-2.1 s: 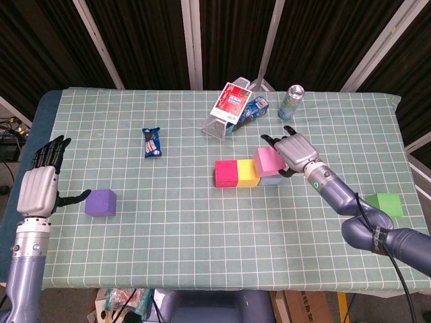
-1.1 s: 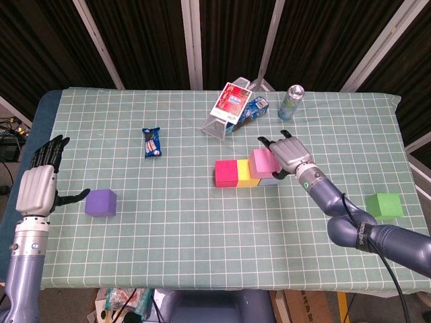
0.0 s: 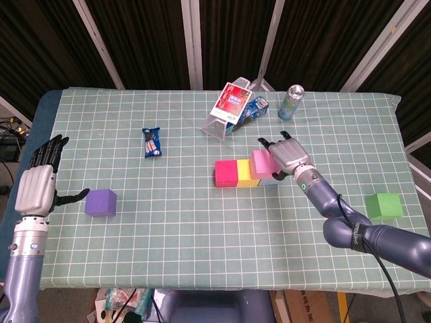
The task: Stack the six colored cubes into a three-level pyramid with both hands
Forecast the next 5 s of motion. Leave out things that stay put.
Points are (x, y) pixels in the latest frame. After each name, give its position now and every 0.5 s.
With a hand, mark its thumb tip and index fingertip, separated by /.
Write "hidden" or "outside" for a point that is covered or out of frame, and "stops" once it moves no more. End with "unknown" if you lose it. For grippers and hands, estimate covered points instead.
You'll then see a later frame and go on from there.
left hand: (88, 190)/(68, 138) (88, 190)/(68, 138) (88, 189)/(67, 137) (87, 189)/(66, 137) (87, 189)/(65, 137) (88, 189)/(66, 137) (88, 190)/(67, 138) (89, 192)/(69, 141) (89, 199)/(73, 148) (80, 212)/(72, 164) (90, 215)/(87, 170)
right hand: (273, 174)/(259, 139) (273, 174)/(259, 139) (273, 174)/(259, 140) (274, 175)/(260, 141) (278, 176)/(265, 141) (293, 175)/(283, 138) (312, 182)/(307, 143) (324, 197)/(322, 158) (337, 202)/(339, 162) stops

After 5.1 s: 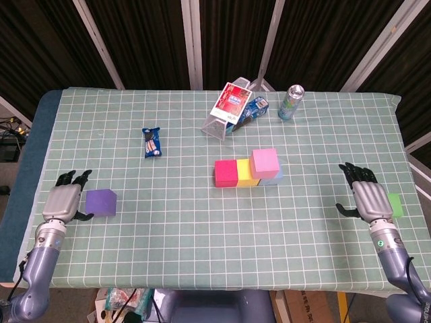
purple cube: (101, 203) (102, 202) (111, 196) (143, 173) (188, 163) (213, 160) (225, 161) (236, 163) (243, 164) stops
left hand: (93, 215)/(91, 171) (101, 215)/(99, 173) (111, 208)/(110, 165) (143, 185)/(145, 140) (189, 174)/(192, 128) (215, 171)/(217, 126) (228, 172)/(229, 128) (239, 174)/(240, 131) (246, 174)/(247, 131) stops

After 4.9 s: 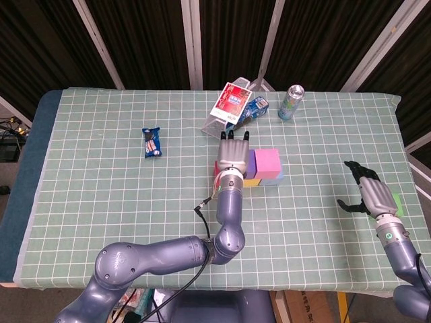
left hand: (245, 175)/(247, 133) (246, 174)/(248, 131) (248, 175)/(250, 133) (248, 175)/(250, 133) (247, 175)/(249, 133) (246, 177)/(249, 134) (243, 178)/(246, 135) (223, 178)/(225, 132) (193, 175)/(192, 126) (173, 173)/(169, 120) (142, 181)/(134, 127)
right hand: (338, 200)/(345, 161) (337, 201)/(344, 162) (337, 201)/(343, 163) (336, 201)/(343, 163) (336, 201)/(343, 164) (336, 202)/(343, 164) (336, 202)/(342, 164) (336, 203)/(342, 164) (334, 207)/(340, 168) (329, 214)/(333, 177) (321, 221)/(324, 184)

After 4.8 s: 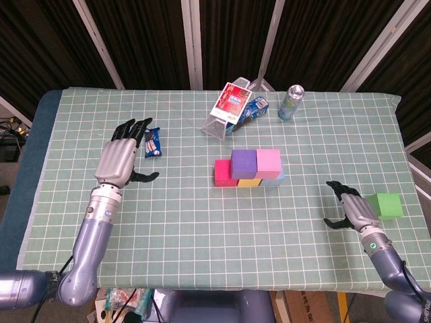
left hand: (158, 174)/(152, 119) (118, 191)/(109, 140) (99, 203)/(86, 155) (93, 205)/(76, 159) (91, 203)/(74, 155) (91, 199)/(73, 150) (90, 198)/(73, 149) (88, 197)/(70, 148) (87, 196)/(68, 147) stops
right hand: (324, 219)/(327, 182) (317, 224)/(319, 187) (302, 213)/(307, 176) (300, 203)/(307, 167) (300, 206)/(307, 172) (295, 210)/(302, 176) (288, 212)/(294, 178) (284, 211)/(290, 177) (281, 211)/(286, 178) (278, 211)/(284, 179) (276, 212)/(282, 179)

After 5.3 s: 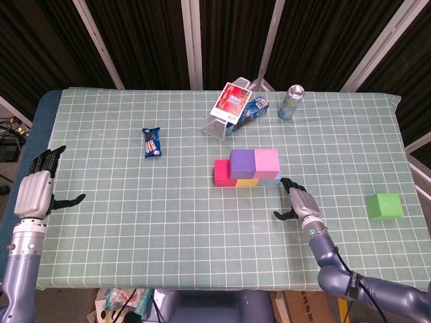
green cube: (385, 206) (385, 206) (385, 206) (385, 206) (385, 206) (385, 206) (385, 206) (384, 206) (380, 202) (357, 174) (328, 147)
left hand: (85, 195)/(65, 146) (85, 195)/(65, 146) (84, 196)/(64, 147) (84, 199)/(64, 148) (87, 206)/(69, 152) (88, 208)/(70, 154) (88, 207)/(69, 153) (87, 206)/(68, 153) (88, 206)/(68, 153) (88, 208)/(71, 155) (88, 209)/(73, 157)
right hand: (274, 212)/(281, 179) (277, 210)/(282, 177) (287, 204)/(292, 168) (306, 200)/(310, 162) (339, 210)/(341, 171) (369, 218)/(369, 179) (379, 222)/(380, 184) (382, 221)/(384, 185) (378, 213)/(381, 176) (356, 187)/(355, 146) (328, 161)/(324, 117)

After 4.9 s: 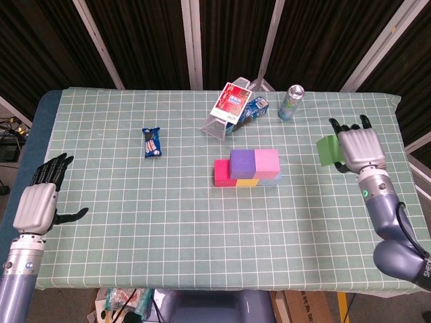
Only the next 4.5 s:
green cube: (335, 149) (300, 137) (261, 146) (260, 151) (261, 154) stops
right hand: (335, 164)/(331, 120) (298, 151)/(299, 105) (259, 157)/(259, 113) (258, 161)/(257, 119) (258, 164)/(257, 122) (256, 164)/(256, 123) (256, 165)/(256, 124) (256, 165)/(256, 124) stops

